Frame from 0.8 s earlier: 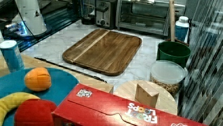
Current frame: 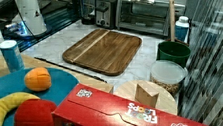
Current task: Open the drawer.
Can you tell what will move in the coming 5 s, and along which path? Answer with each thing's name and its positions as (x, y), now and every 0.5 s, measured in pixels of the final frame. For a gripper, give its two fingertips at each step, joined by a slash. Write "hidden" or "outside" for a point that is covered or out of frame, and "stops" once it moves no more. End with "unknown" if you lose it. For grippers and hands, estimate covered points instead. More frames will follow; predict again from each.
black robot gripper: outside outside outside outside outside (83, 49)/(100, 43) (79, 56)/(97, 49) (74, 65)/(92, 58) (71, 71)/(89, 64) (69, 71)/(88, 65) (66, 72)/(86, 66)

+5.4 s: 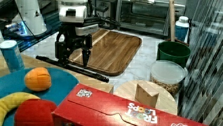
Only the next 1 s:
wooden drawer with black handle: (51, 88) (63, 78) (75, 68)
black robot gripper: (65, 72)/(85, 67) (78, 63)/(96, 58) (92, 54)/(107, 50)

